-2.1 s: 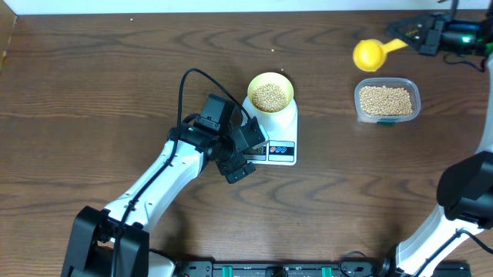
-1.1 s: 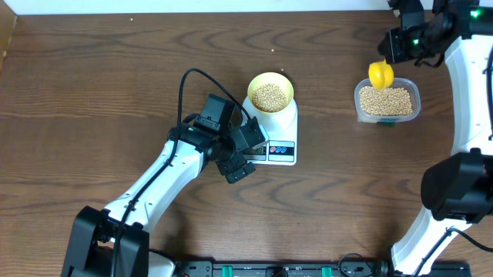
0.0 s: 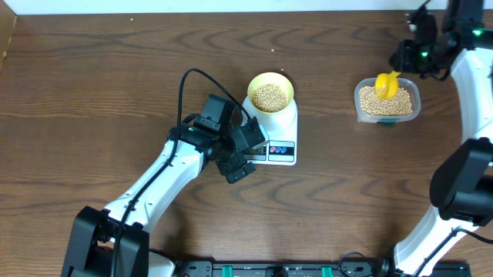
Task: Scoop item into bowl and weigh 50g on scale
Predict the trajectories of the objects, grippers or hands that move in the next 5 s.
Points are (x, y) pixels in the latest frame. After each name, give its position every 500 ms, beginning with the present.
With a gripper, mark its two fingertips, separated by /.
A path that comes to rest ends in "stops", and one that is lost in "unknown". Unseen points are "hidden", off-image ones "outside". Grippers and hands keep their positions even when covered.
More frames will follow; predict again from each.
yellow measuring scoop: (388, 84) (388, 87) (381, 90) (384, 82) (372, 59) (325, 48) (291, 55) (287, 60) (284, 64) (281, 66) (278, 70)
robot's right gripper: (392, 60)/(392, 60) (398, 60)/(398, 60) (378, 70)/(378, 70) (395, 63)/(395, 63) (387, 33)/(387, 33) (324, 19)/(324, 19) (290, 30)/(290, 30) (290, 36)/(290, 36) (285, 40)/(285, 40) (280, 43)/(280, 43) (272, 52)/(272, 52)

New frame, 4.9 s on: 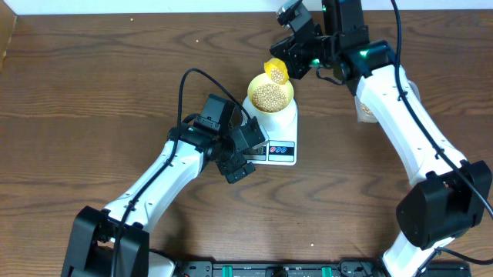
yellow measuring scoop: (278, 69) (279, 70) (286, 66) (303, 57) (319, 48) (353, 55) (386, 61) (403, 70) (393, 84) (390, 93) (392, 94)
robot's right gripper: (272, 51)/(272, 51) (272, 52)/(272, 52) (273, 50)/(273, 50) (278, 43)/(278, 43) (323, 23)/(324, 22) (372, 14)/(372, 14) (420, 30)/(420, 30) (419, 49)/(419, 49) (404, 68)/(404, 68) (400, 60)/(423, 81) (420, 52)/(445, 73)

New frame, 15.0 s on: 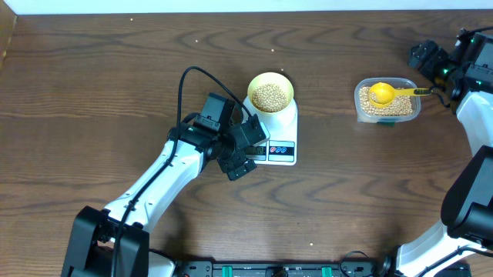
yellow measuring scoop: (392, 94) (392, 94) (392, 94) (392, 94) (392, 94) (392, 94) (391, 95) (389, 99) hidden hidden (390, 104)
robot's right gripper: (411, 48)/(437, 68) (411, 48)/(437, 68) (411, 48)/(437, 68) (411, 48)/(437, 68) (425, 62)/(449, 85) (475, 75)/outside (408, 90)/(431, 113) (343, 108)/(375, 119) (360, 94)/(396, 103) (378, 79)/(418, 83) (372, 135)/(414, 133)

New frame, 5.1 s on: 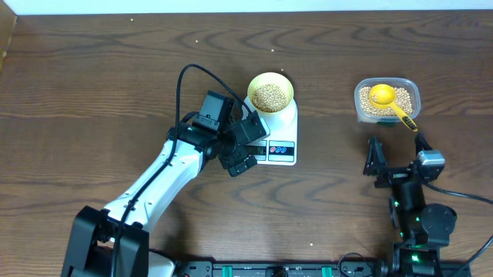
robot's left gripper: (241, 127)/(255, 158) (241, 127)/(255, 158) (241, 127)/(255, 158) (241, 127)/(255, 158) (241, 127)/(255, 158) (241, 127)/(255, 158) (241, 127)/(255, 158) (236, 118)/(252, 151) (211, 103)/(236, 137) (209, 135)/(235, 164) (204, 152)/(232, 178)
robot's right gripper: (373, 138)/(415, 136) (371, 154)/(412, 153) (364, 156)/(405, 151) (359, 158)/(401, 150) stops

